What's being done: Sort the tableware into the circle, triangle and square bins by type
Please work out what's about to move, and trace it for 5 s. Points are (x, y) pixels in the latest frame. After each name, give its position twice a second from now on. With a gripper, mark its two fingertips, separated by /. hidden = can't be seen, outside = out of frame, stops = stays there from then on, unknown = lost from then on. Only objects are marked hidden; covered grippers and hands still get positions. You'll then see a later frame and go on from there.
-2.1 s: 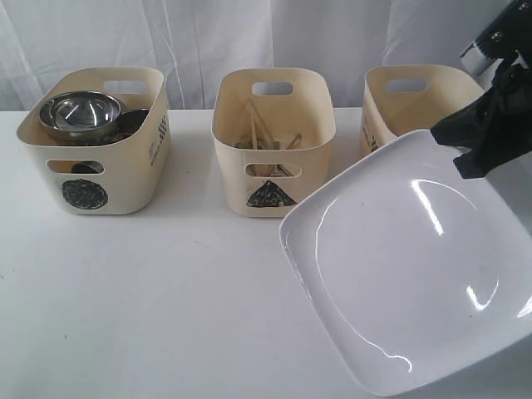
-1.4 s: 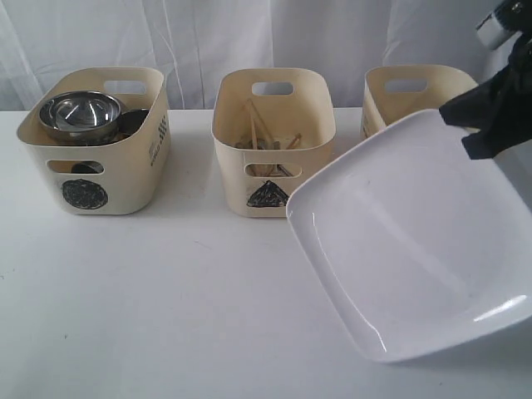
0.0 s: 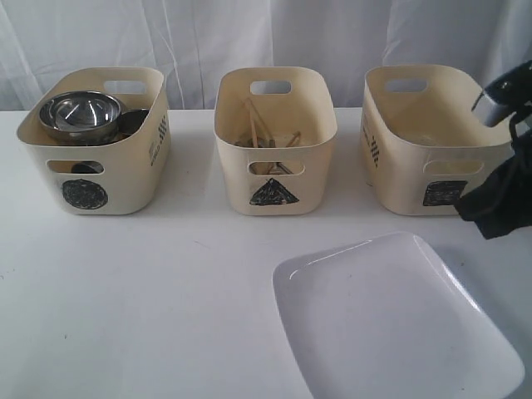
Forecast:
white square plate: (396, 329) (396, 329) (396, 329) (396, 329) (334, 318) (313, 318) (310, 314) (291, 287) (247, 211) (348, 40) (461, 25)
robot's right gripper: (462, 211)/(462, 211) (450, 277)/(499, 283) (490, 365)/outside (476, 375)/(530, 376) (403, 358)/(430, 367) (403, 362)/(412, 366) (403, 351)/(412, 354) (394, 310)/(396, 311) (358, 257)/(360, 259) (415, 47)/(416, 50) outside

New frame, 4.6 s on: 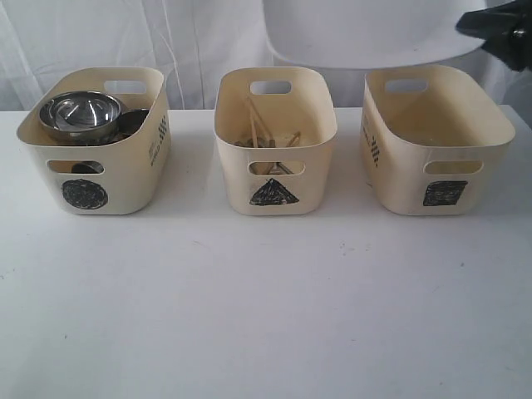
white square plate: (376, 2) (471, 38) (484, 78) (470, 102) (466, 119) stops
cream bin with square label: (436, 140) (436, 140) (438, 141) (442, 144) stops
robot's right gripper: (457, 26)/(458, 29) outside outside outside outside outside outside outside outside outside outside

